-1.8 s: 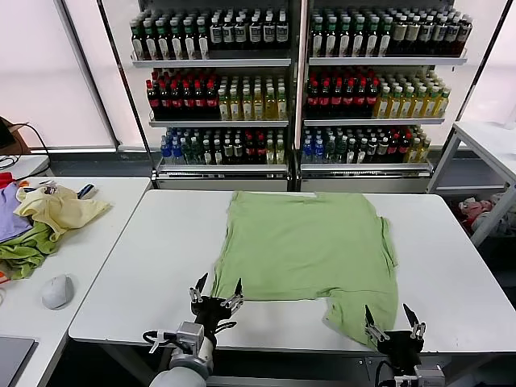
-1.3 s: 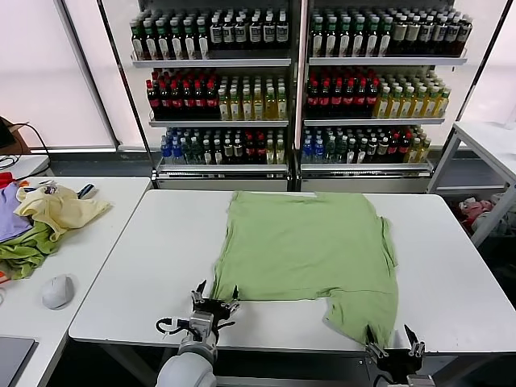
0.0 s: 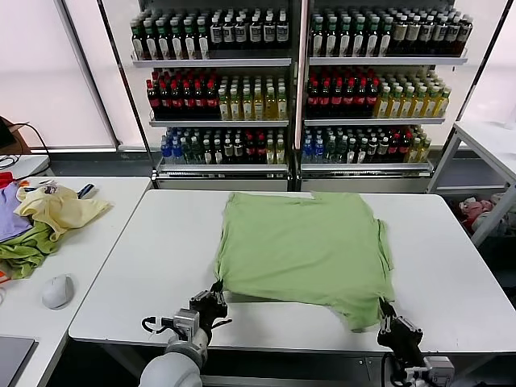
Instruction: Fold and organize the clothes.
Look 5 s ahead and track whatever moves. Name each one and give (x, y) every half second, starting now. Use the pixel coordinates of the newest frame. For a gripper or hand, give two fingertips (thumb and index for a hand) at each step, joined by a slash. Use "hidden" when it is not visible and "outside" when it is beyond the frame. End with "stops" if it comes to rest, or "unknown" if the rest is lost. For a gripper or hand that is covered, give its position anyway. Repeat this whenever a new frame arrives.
green polo shirt: (306, 252) (304, 240) (303, 234) (303, 232) (303, 232) (302, 231) (300, 231) (299, 244) (298, 259) (298, 270) (298, 270)
grey handheld controller: hidden hidden hidden hidden (512, 169) (510, 171) (513, 169) hidden hidden hidden (506, 143)
human hand: outside outside outside outside outside (514, 163)/(500, 188) outside outside outside outside (511, 127)/(485, 156)
robot's left gripper: (219, 283)/(221, 283) (224, 258)/(226, 258) (230, 246)/(232, 246) (220, 243)/(228, 244) (214, 252)/(239, 257) (213, 256)/(232, 258) (221, 260)/(224, 260) (217, 272)/(219, 272) (209, 302)/(214, 303) (180, 287)/(204, 293) (189, 247)/(218, 252)
robot's right gripper: (386, 293)/(383, 293) (387, 255)/(385, 255) (373, 234)/(370, 235) (376, 238)/(362, 240) (403, 258)/(372, 259) (390, 264)/(373, 264) (380, 269)/(377, 269) (387, 280)/(384, 280) (400, 290)/(391, 292) (413, 257)/(383, 260) (379, 221)/(351, 224)

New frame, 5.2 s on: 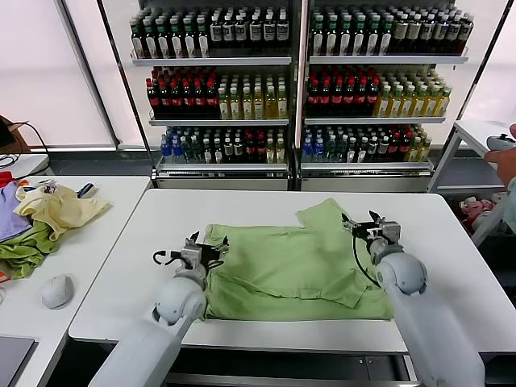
green polo shirt: (298, 270) (298, 270) (295, 269) (293, 270) (292, 273) (293, 279) (293, 285) (293, 286) (293, 286) (274, 282) (239, 274)
grey handheld controller: (502, 145) (490, 156) (494, 159) (504, 149) hidden hidden hidden hidden hidden (505, 165) (497, 126)
human hand: (511, 127)/(485, 156) (493, 138)/(478, 167) (496, 142)/(482, 174) (507, 134)/(491, 166) outside outside outside outside outside (514, 154)/(492, 184) (514, 113)/(473, 148)
robot's left gripper: (196, 237)/(224, 241) (200, 229)/(226, 232) (209, 236)/(225, 237) (218, 242)/(220, 242) (214, 232)/(215, 232) (212, 245)/(214, 245) (209, 263)/(212, 263) (199, 262)/(220, 266) (195, 276)/(220, 279) (199, 277)/(205, 277) (151, 246)/(154, 246)
robot's right gripper: (370, 212)/(343, 214) (354, 206)/(330, 208) (339, 214)/(323, 214) (331, 215)/(329, 215) (342, 205)/(340, 205) (361, 225)/(359, 224) (366, 253)/(363, 253) (380, 258)/(358, 258) (392, 257)/(359, 257) (396, 253)/(363, 252) (404, 249)/(370, 247)

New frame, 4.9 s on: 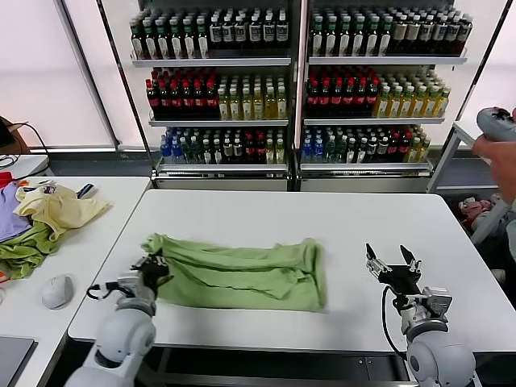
green polo shirt: (238, 275) (242, 272) (246, 269) (247, 271) (247, 273) (247, 273) (241, 271) (215, 261) (184, 248) (203, 245) (249, 250)
grey handheld controller: (497, 126) hidden hidden hidden (505, 176) (506, 180) (504, 172) (495, 131) hidden hidden hidden
human hand: (514, 113)/(473, 148) outside outside outside (514, 165)/(491, 189) (512, 167)/(495, 196) (502, 161)/(495, 192) (494, 122)/(481, 154) outside outside outside
robot's left gripper: (165, 254)/(168, 254) (148, 225)/(152, 224) (227, 226)/(230, 225) (266, 244)/(281, 244) (235, 245)/(262, 243) (196, 261)/(225, 261) (203, 269)/(215, 268) (203, 257)/(206, 256) (150, 224)/(152, 224) (200, 224)/(203, 224) (278, 235)/(281, 235)
robot's right gripper: (403, 250)/(370, 248) (404, 248)/(370, 246) (407, 248)/(373, 245) (408, 247)/(375, 244) (408, 247)/(374, 244) (409, 248)/(375, 245) (410, 246)/(376, 243) (412, 243)/(378, 240) (407, 240)/(374, 237) (405, 240)/(372, 236) (406, 236)/(372, 232)

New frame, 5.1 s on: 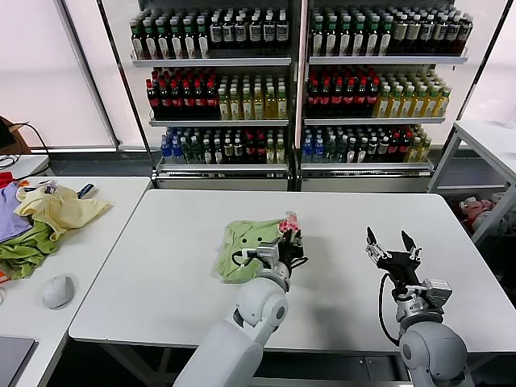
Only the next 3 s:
green polo shirt: (257, 250) (268, 254) (270, 253) (285, 246) (302, 241) (323, 239) (323, 239)
robot's left gripper: (285, 235)/(291, 235) (284, 231)/(308, 233) (212, 232)/(243, 233) (184, 244)/(218, 245) (182, 247)/(216, 249) (190, 244)/(223, 247) (200, 242)/(234, 246)
robot's right gripper: (405, 235)/(372, 231) (380, 238)/(348, 235) (328, 246)/(301, 244) (306, 242)/(289, 240) (333, 231)/(328, 231) (370, 218)/(356, 218) (402, 233)/(370, 234)

